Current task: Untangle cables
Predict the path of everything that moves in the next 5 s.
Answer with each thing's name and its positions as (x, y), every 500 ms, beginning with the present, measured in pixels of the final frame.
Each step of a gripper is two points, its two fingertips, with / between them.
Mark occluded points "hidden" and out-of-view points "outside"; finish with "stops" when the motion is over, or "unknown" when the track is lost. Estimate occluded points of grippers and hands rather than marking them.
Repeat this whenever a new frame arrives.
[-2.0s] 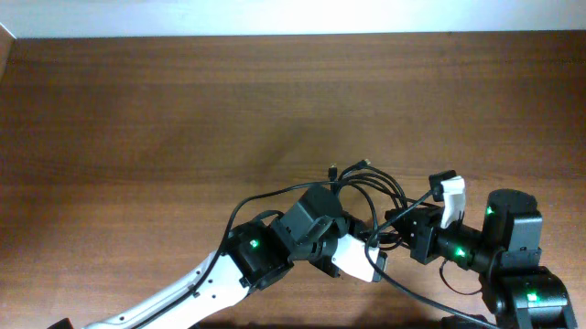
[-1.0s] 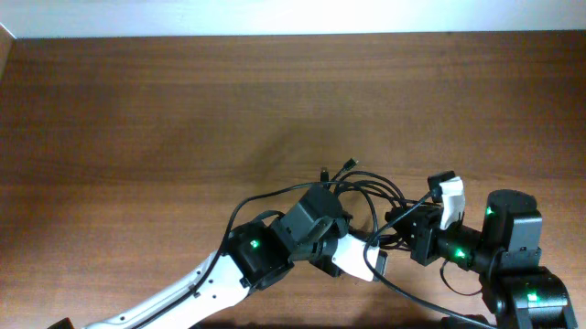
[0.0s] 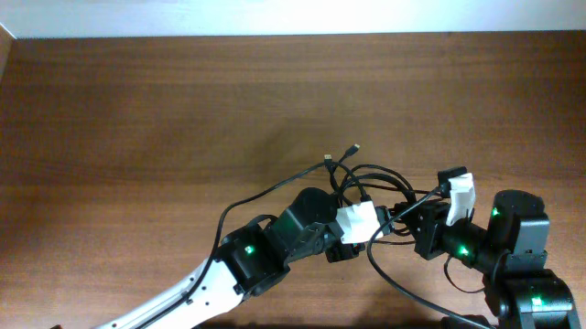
tangled black cables: (374, 192) (375, 196) (375, 196) (374, 195) (374, 190) (364, 194) (365, 202) (375, 209) (378, 207) (378, 200) (372, 194)
robot's left gripper: (375, 214)/(376, 216) (376, 210)/(377, 212) (375, 209)/(376, 211) (367, 200)/(369, 202) (349, 177)/(351, 178) (343, 182)/(344, 183) (357, 188)/(358, 189) (370, 196)/(370, 196) (377, 189)/(378, 189) (378, 182)/(379, 183) (355, 158)/(355, 158)
robot's right gripper: (397, 208)/(398, 207) (398, 209)/(398, 209) (398, 209)/(398, 209) (394, 211)/(394, 211) (398, 208)/(398, 208) (387, 204)/(412, 205) (381, 201)/(407, 202) (386, 201)/(402, 202) (387, 202)/(401, 203) (389, 203)/(399, 204) (396, 205)/(396, 205)

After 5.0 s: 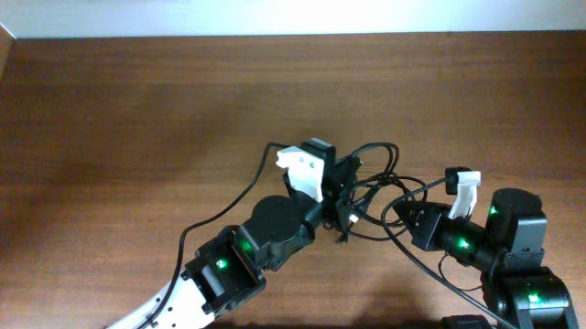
tangled black cables: (372, 194) (356, 190) (335, 175) (338, 181) (373, 209) (371, 194) (369, 183) (362, 183) (359, 186) (344, 195) (352, 194)
robot's left gripper: (355, 158)/(355, 158) (311, 156)/(311, 155) (273, 134)/(273, 133) (245, 145)/(251, 135) (257, 169)/(296, 143) (299, 177)/(348, 190) (303, 187)/(351, 204) (318, 204)/(362, 225) (346, 220)/(346, 220) (302, 201)/(302, 201) (277, 216)/(322, 221)
robot's right gripper: (396, 205)/(396, 205) (395, 205)/(395, 205) (395, 204)/(395, 204) (395, 205)/(395, 205) (396, 205)/(396, 205) (386, 204)/(386, 204) (380, 185)/(380, 184) (377, 189)/(377, 188) (376, 190)/(376, 190) (376, 193)/(376, 193) (377, 184)/(377, 184)

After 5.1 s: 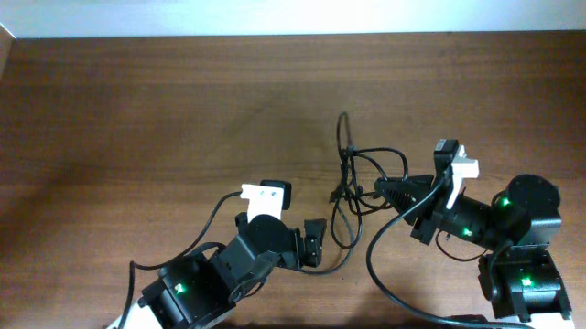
tangled black cables: (355, 194) (342, 208) (341, 222) (344, 227) (341, 227) (326, 209) (313, 196) (312, 199) (316, 201) (324, 203) (339, 212)
robot's left gripper: (276, 216)/(324, 222) (270, 210)/(318, 215) (280, 202)/(325, 215) (299, 195)/(333, 204) (317, 200)/(317, 200) (302, 188)/(302, 188) (282, 179)/(282, 179) (282, 180)/(282, 180) (282, 179)/(282, 179) (309, 191)/(309, 191) (333, 197)/(333, 197)
robot's right gripper: (378, 183)/(378, 182) (371, 204)/(371, 204) (370, 222)/(370, 222) (370, 228)/(370, 228) (370, 230)/(370, 230) (369, 225)/(369, 225) (364, 200)/(366, 196) (359, 205)/(368, 186) (364, 195)/(388, 194) (358, 217)/(372, 194) (358, 231)/(370, 194)

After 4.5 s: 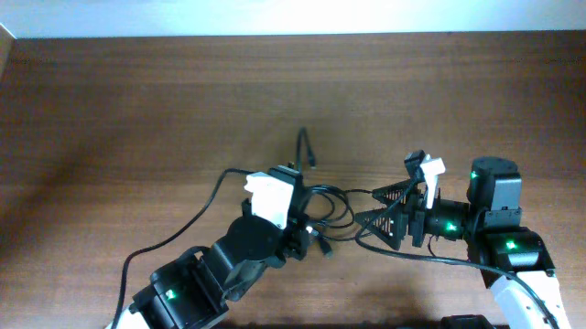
tangled black cables: (324, 203) (339, 212) (353, 222) (356, 232) (362, 238) (366, 229) (359, 237) (352, 244) (345, 249) (342, 249) (340, 237)
robot's left gripper: (309, 191)/(309, 191) (333, 197)/(333, 197) (353, 205)/(353, 205) (337, 194)/(337, 194) (300, 187)/(347, 214) (288, 205)/(334, 231) (256, 186)/(305, 202) (270, 187)/(312, 213) (286, 206)/(312, 248) (297, 217)/(311, 242) (284, 206)/(284, 206)
robot's right gripper: (358, 217)/(372, 194) (358, 231)/(370, 194) (358, 221)/(364, 193) (358, 213)/(358, 213) (367, 209)/(367, 209) (373, 205)/(373, 205) (371, 210)/(371, 209) (356, 231)/(356, 230) (356, 231)/(356, 231) (352, 236)/(352, 235) (352, 236)/(352, 235)

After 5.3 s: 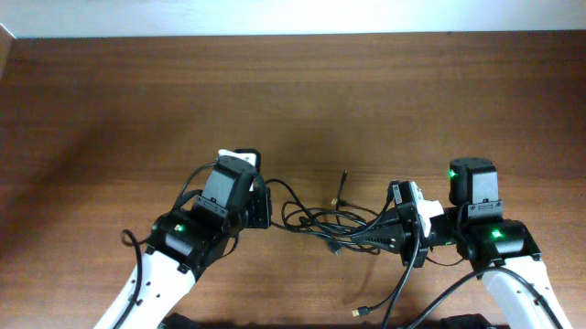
tangled black cables: (335, 225) (333, 230) (331, 230) (331, 237) (333, 241) (339, 242) (338, 240) (335, 236) (332, 232) (328, 227) (326, 225)
robot's left gripper: (260, 196)/(260, 196) (252, 217)/(252, 217) (231, 233)/(264, 200) (199, 211)/(245, 196) (233, 190)/(277, 195) (282, 198)/(309, 238) (324, 216)/(333, 252) (337, 235)/(337, 236) (331, 207)/(331, 208) (333, 201)/(333, 202) (333, 208)/(333, 209)
robot's right gripper: (352, 235)/(352, 235) (352, 235)/(352, 235) (352, 235)/(352, 235) (352, 235)/(352, 235) (352, 235)/(352, 235) (352, 231)/(352, 230) (352, 231)/(352, 231) (353, 236)/(351, 228) (349, 231)/(354, 197) (351, 202)/(374, 190) (358, 200)/(387, 194)

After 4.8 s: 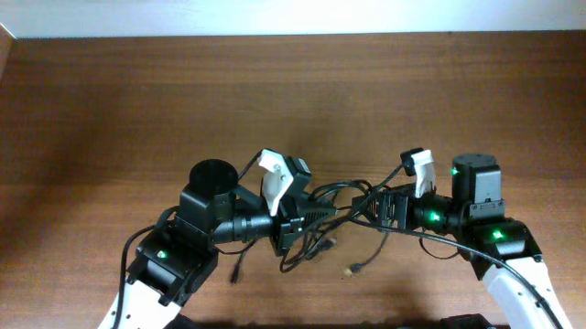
tangled black cables: (326, 224) (326, 226) (327, 226) (335, 217) (322, 208) (305, 198) (298, 195) (291, 193) (270, 192) (247, 191) (242, 192)
robot's left gripper: (333, 208)/(333, 209) (327, 214)/(327, 215) (326, 215)/(326, 216) (321, 206)/(321, 207) (278, 181)/(279, 182) (243, 171)/(244, 172) (233, 168)/(234, 168) (223, 163)/(224, 164) (196, 167)/(197, 168) (163, 168)/(164, 168) (183, 170)/(184, 170)
robot's right gripper: (355, 201)/(383, 194) (360, 200)/(392, 194) (375, 202)/(413, 203) (390, 203)/(432, 210) (398, 202)/(441, 212) (406, 204)/(450, 216) (406, 205)/(450, 216) (406, 205)/(451, 216) (406, 205)/(451, 217) (414, 205)/(459, 219) (413, 203)/(458, 218)

